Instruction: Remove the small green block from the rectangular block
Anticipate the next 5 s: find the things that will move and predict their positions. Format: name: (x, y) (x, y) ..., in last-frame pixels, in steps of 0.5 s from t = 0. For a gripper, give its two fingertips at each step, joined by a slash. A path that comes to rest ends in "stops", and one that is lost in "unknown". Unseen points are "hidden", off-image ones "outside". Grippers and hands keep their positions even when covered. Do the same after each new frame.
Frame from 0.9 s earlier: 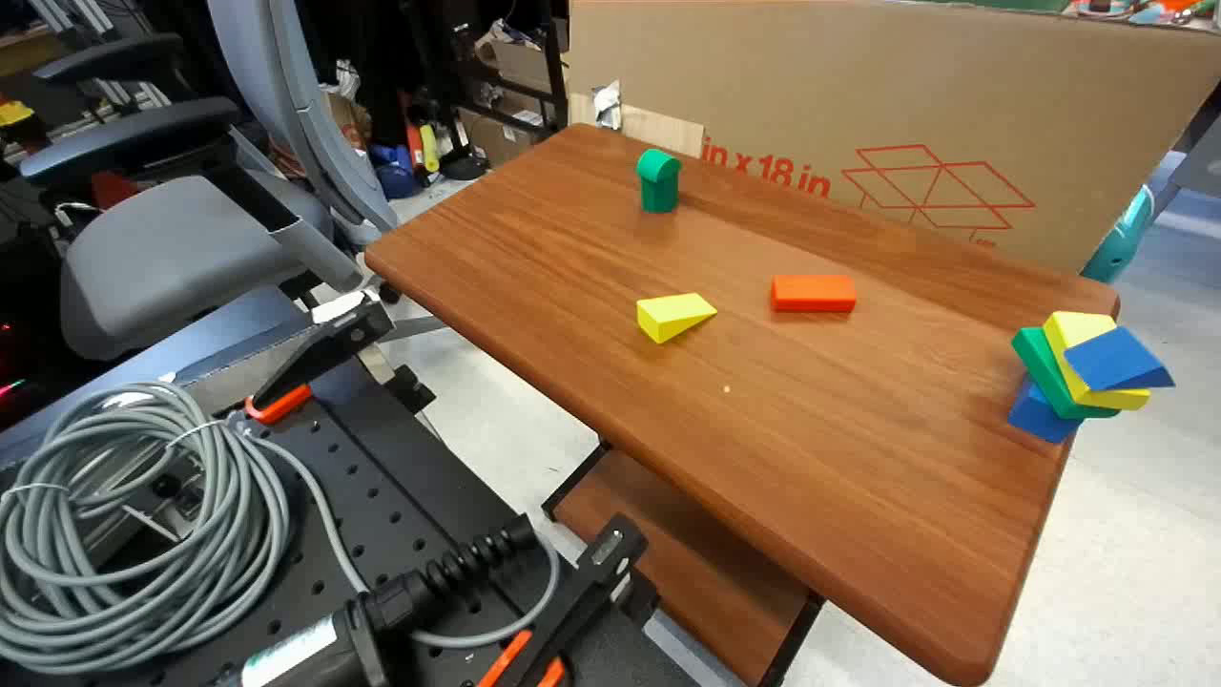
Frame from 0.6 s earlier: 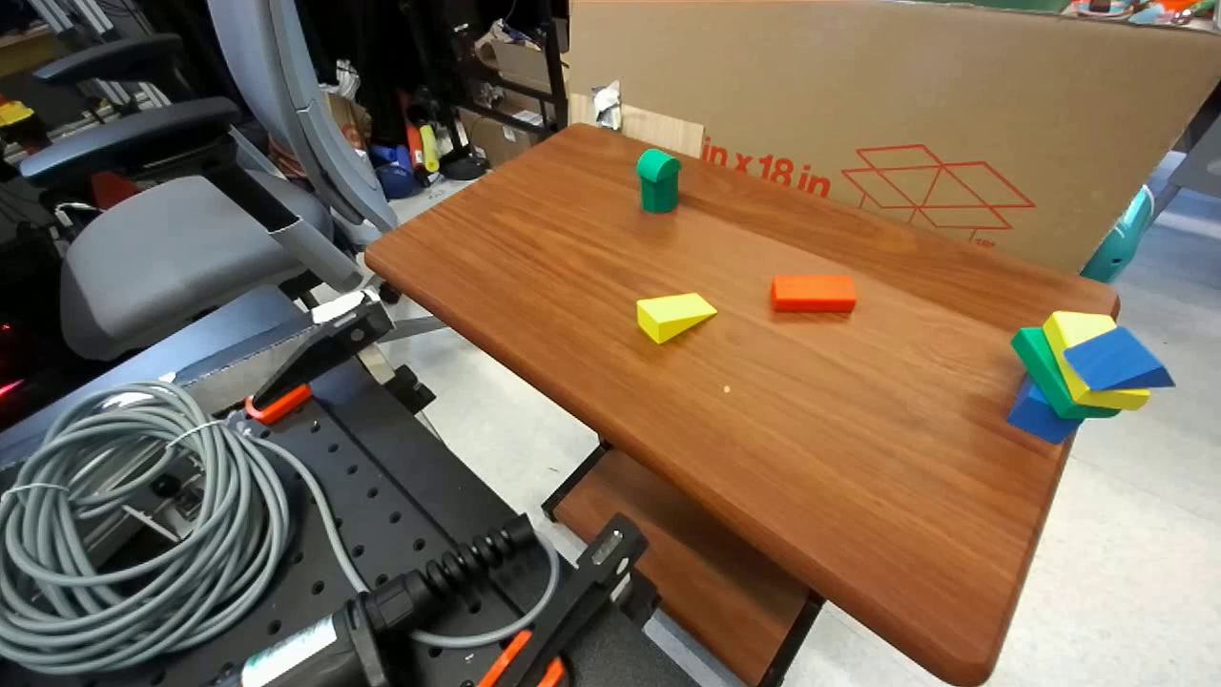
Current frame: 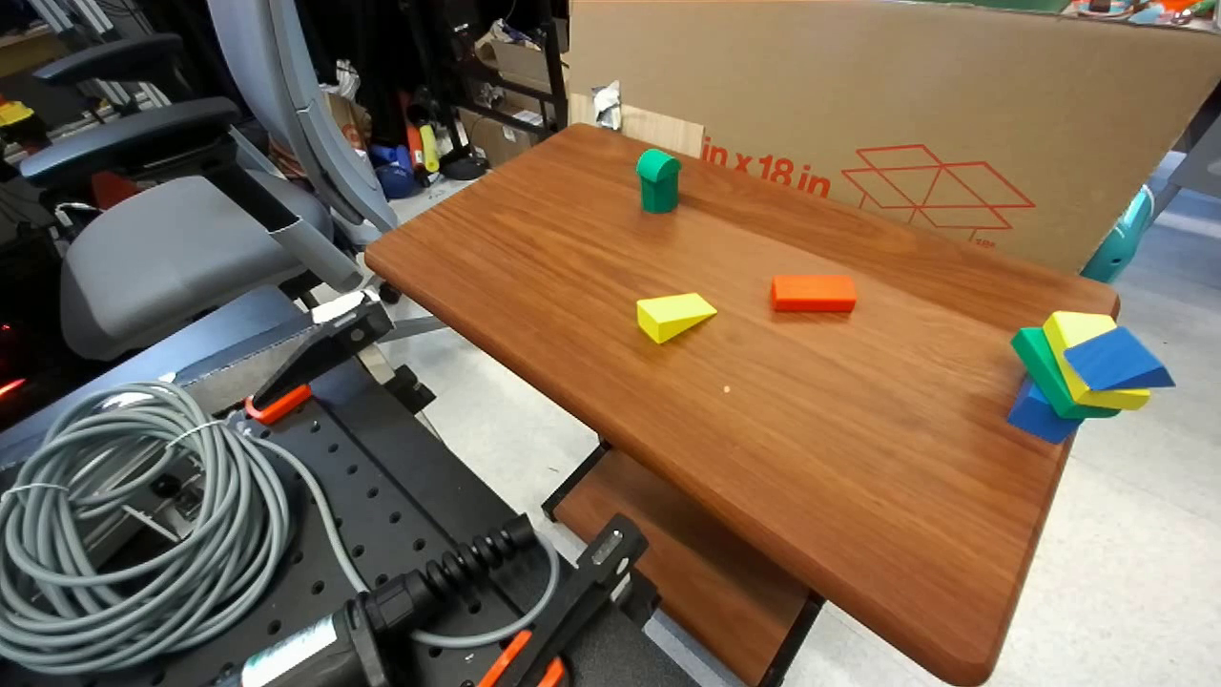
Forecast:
gripper: outside outside outside outside outside (678, 45)/(604, 35) (681, 86)/(612, 74) (677, 122)/(612, 105) (682, 151)/(620, 130) (686, 172)/(627, 150) (675, 175)/(645, 163)

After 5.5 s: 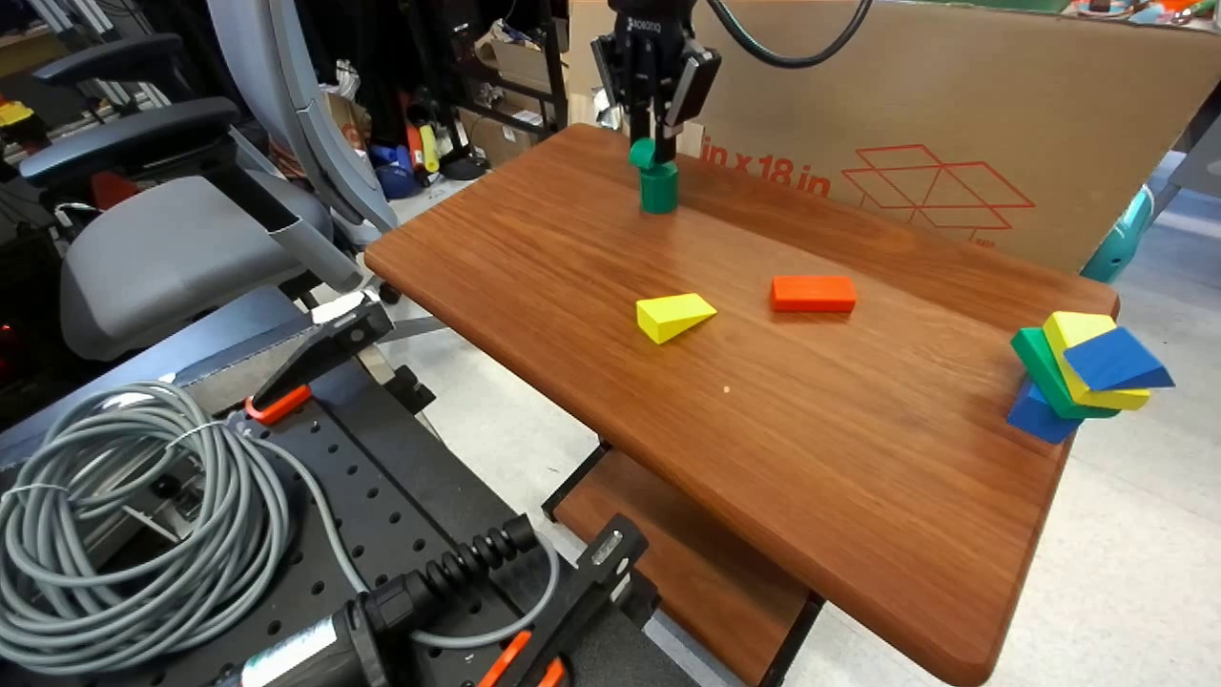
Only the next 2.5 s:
small green half-cylinder block: (651, 153) (555, 160) (521, 246) (526, 262) stops
gripper: (663, 161)/(642, 153) (570, 168)/(546, 163) (540, 251)/(515, 247) (553, 271)/(513, 266) (549, 179)/(472, 177) outside/(392, 9)

